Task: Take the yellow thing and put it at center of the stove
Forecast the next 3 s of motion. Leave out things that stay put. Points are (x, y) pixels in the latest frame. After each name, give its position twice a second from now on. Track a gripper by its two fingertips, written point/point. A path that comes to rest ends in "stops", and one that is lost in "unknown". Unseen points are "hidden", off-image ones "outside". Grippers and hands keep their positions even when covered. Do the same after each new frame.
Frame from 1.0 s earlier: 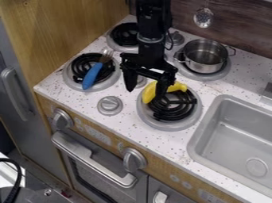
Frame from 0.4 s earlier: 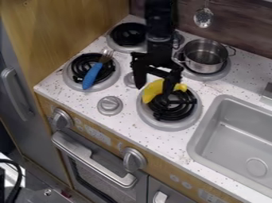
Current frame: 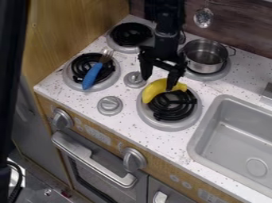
yellow toy banana: (160, 88) (160, 87) (154, 77) (140, 57) (133, 56) (134, 62) (138, 64)
black robot gripper: (145, 80)/(169, 90) (144, 90)/(164, 97) (138, 87)/(155, 91) (125, 69)/(142, 72) (119, 69)/(136, 71) (111, 73)/(133, 76) (98, 78)/(124, 82)

